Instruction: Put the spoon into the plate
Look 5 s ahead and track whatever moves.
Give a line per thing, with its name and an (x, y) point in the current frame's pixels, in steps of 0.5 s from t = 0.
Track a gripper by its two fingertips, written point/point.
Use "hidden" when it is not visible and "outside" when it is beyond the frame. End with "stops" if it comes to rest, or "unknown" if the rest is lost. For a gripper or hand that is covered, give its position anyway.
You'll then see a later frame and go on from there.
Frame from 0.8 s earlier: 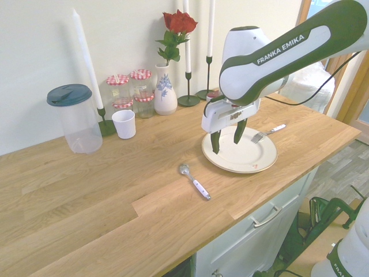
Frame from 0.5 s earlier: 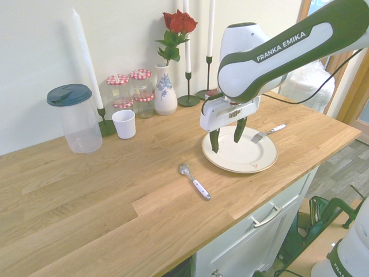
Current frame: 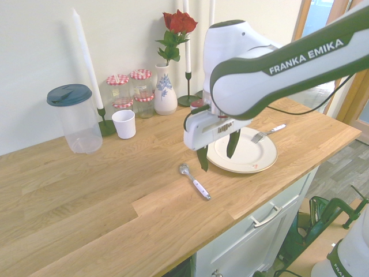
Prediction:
white-handled spoon: (195, 182) (195, 182) (195, 182) (195, 182) (193, 183) (191, 184) (191, 180) (195, 150) (223, 122) (245, 122) (246, 128)
robot gripper: (206, 171)/(229, 158) (199, 195)/(224, 181) (198, 202)/(222, 188) (196, 203)/(217, 190) (195, 199)/(210, 191) (197, 196)/(203, 193) (197, 192)/(202, 189) (201, 162)/(207, 159) (230, 133)/(235, 130) (252, 131)/(256, 128) (253, 137)/(258, 135)

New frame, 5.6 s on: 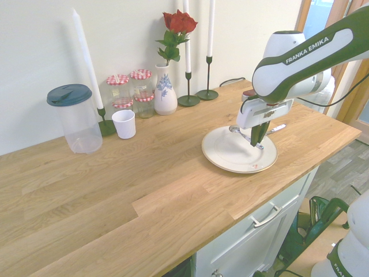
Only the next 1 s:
white-handled spoon: (246, 137) (243, 140) (240, 144)

